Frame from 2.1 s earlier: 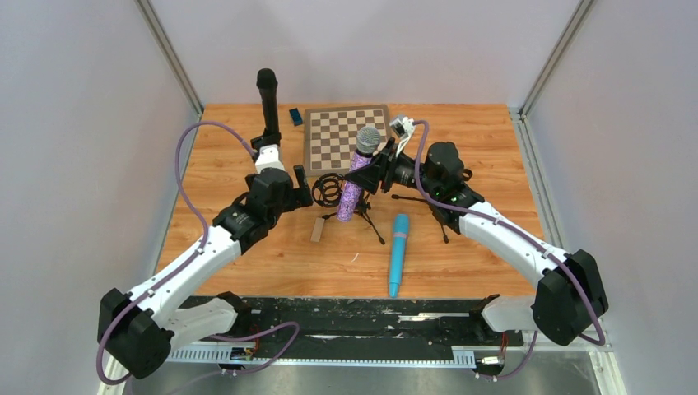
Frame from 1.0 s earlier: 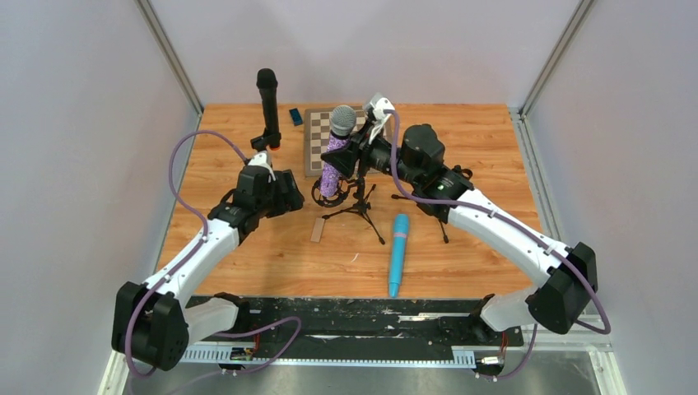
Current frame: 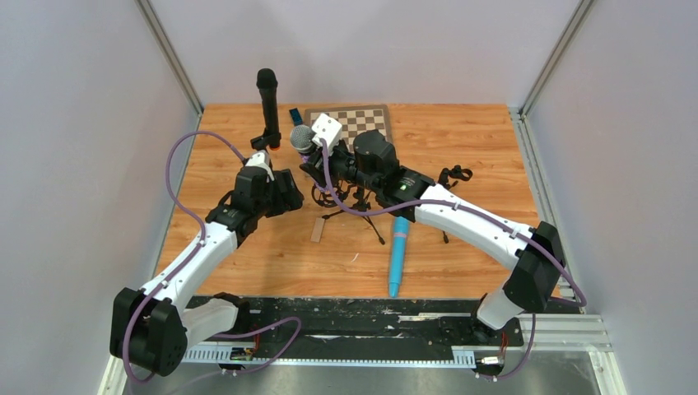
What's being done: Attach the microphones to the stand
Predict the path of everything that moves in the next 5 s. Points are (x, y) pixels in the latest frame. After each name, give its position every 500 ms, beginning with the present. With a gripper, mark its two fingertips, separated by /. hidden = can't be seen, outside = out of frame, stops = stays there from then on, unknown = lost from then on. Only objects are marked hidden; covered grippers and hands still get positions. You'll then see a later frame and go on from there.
purple glitter microphone: (314, 158) (314, 158) (316, 160) (320, 163) (323, 164) (324, 168) (326, 173) stops
robot's right gripper: (303, 164)/(311, 152) (306, 162)/(314, 150) (308, 164)/(317, 152) (312, 167)/(321, 155) (314, 169)/(323, 157) (314, 175)/(322, 162) (316, 181)/(323, 168) (317, 182)/(324, 169) (319, 178)/(327, 165) (319, 176)/(327, 164) (317, 182)/(325, 169)

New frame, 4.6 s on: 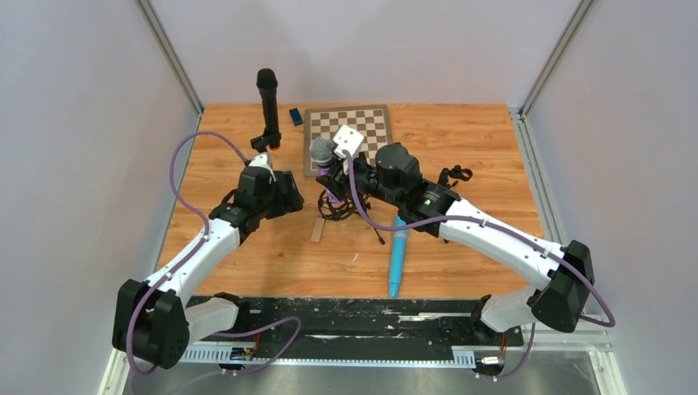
purple glitter microphone: (329, 171) (328, 177) (329, 178) (326, 171) (325, 177) (330, 185) (335, 192) (340, 196) stops
robot's right gripper: (318, 177)/(327, 165) (317, 183)/(325, 170) (319, 182)/(328, 169) (318, 176)/(327, 164) (321, 185)/(331, 174) (325, 189)/(334, 178) (330, 196)/(339, 185) (330, 199)/(344, 183) (327, 199)/(353, 172) (338, 187)/(365, 162) (364, 169)/(385, 160)

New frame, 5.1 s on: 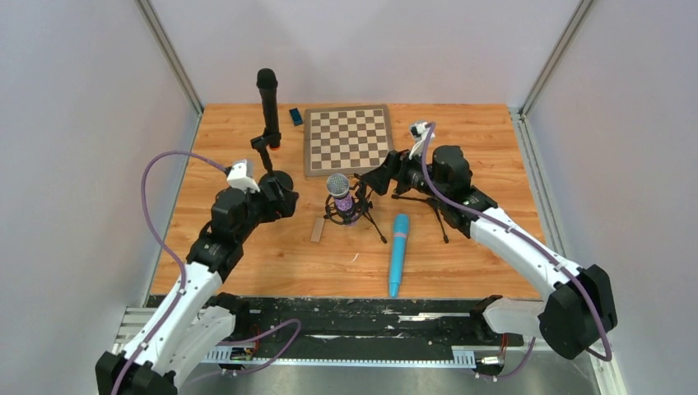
purple glitter microphone: (342, 197) (342, 197) (342, 197) (341, 196) (341, 195) (339, 193) (336, 191) (329, 190) (320, 186) (315, 181) (310, 178)
black tripod stand with ring shock mount: (352, 211) (352, 211) (352, 210) (352, 209) (351, 208) (351, 206) (349, 204) (346, 201) (340, 198) (332, 195) (327, 192)
robot's right gripper: (362, 176)/(380, 170) (361, 192)/(375, 192) (357, 199)/(366, 203) (353, 192)/(360, 198) (353, 191)/(359, 200) (350, 191)/(354, 198) (349, 188)/(350, 189) (342, 186)/(343, 187) (333, 181)/(334, 182) (328, 174)/(328, 175) (321, 169)/(322, 170)

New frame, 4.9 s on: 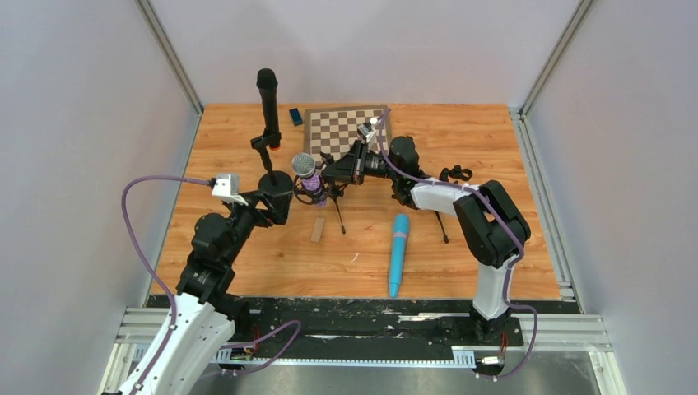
robot's left gripper: (264, 190)/(291, 191) (263, 190)/(290, 191) (263, 190)/(290, 192) (263, 190)/(290, 192) (263, 190)/(290, 192) (262, 191)/(289, 192) (261, 191)/(288, 193) (263, 181)/(290, 186) (282, 186)/(307, 197) (335, 188)/(357, 211) (350, 179)/(380, 199)
robot's right gripper: (322, 171)/(323, 172) (318, 166)/(318, 167) (318, 165)/(318, 167) (317, 164)/(321, 171) (321, 169)/(328, 176) (325, 171)/(334, 177) (342, 158)/(354, 163) (368, 137)/(387, 135) (383, 156)/(404, 152) (384, 195)/(404, 191) (393, 223)/(410, 221)

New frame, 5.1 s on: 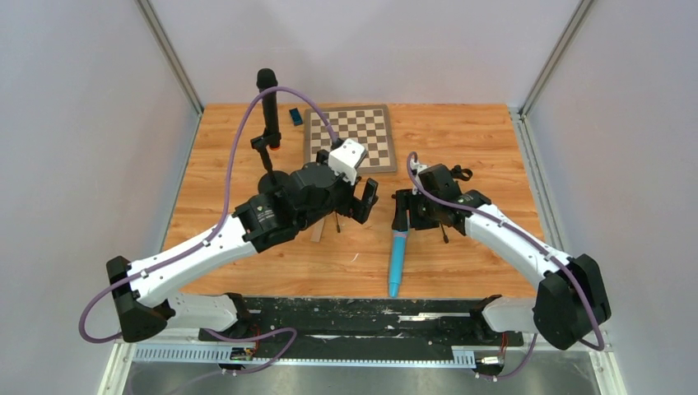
blue microphone: (398, 253) (398, 253) (400, 252) (401, 249) (401, 249) (401, 236) (401, 208) (432, 202) (453, 203) (462, 205) (463, 205)
robot's left gripper: (347, 178)/(377, 197) (330, 171)/(362, 188) (326, 175)/(358, 192) (323, 173)/(356, 190) (319, 174)/(351, 192) (322, 175)/(353, 194) (333, 175)/(362, 197) (376, 177)/(401, 202) (419, 166)/(438, 192) (435, 165)/(447, 187) (448, 170)/(456, 184)
robot's right gripper: (393, 227)/(411, 225) (393, 244)/(409, 242) (390, 245)/(399, 243) (391, 244)/(407, 239) (392, 242)/(401, 239) (388, 238)/(397, 235) (385, 202)/(394, 199) (422, 193)/(431, 191) (444, 195)/(454, 194) (459, 194)/(468, 195) (455, 196)/(465, 196)

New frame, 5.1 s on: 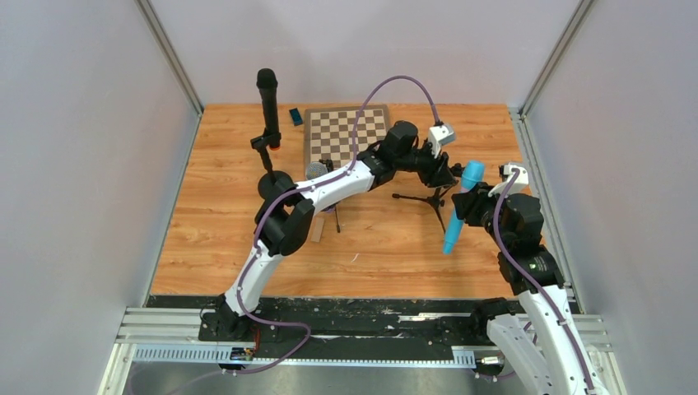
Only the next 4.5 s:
blue microphone: (462, 205) (466, 193) (476, 175) (477, 169) (477, 169) (471, 169) (472, 167) (476, 166) (477, 168) (476, 172)
black tripod stand with clip holder: (436, 200) (431, 207) (426, 220) (422, 229) stops
robot's left gripper: (451, 174)/(456, 182) (445, 184)/(451, 193) (436, 197)/(443, 206) (434, 206)/(443, 218) (427, 197)/(445, 222) (415, 167)/(436, 196) (403, 182)/(424, 209) (405, 185)/(426, 213) (401, 183)/(423, 208) (399, 182)/(422, 207)
robot's right gripper: (455, 196)/(464, 196) (459, 183)/(469, 183) (467, 166)/(477, 166) (469, 160)/(479, 160) (468, 160)/(479, 160) (459, 160)/(469, 158) (460, 161)/(470, 159) (471, 155)/(482, 154) (470, 158)/(481, 157) (468, 164)/(479, 163)

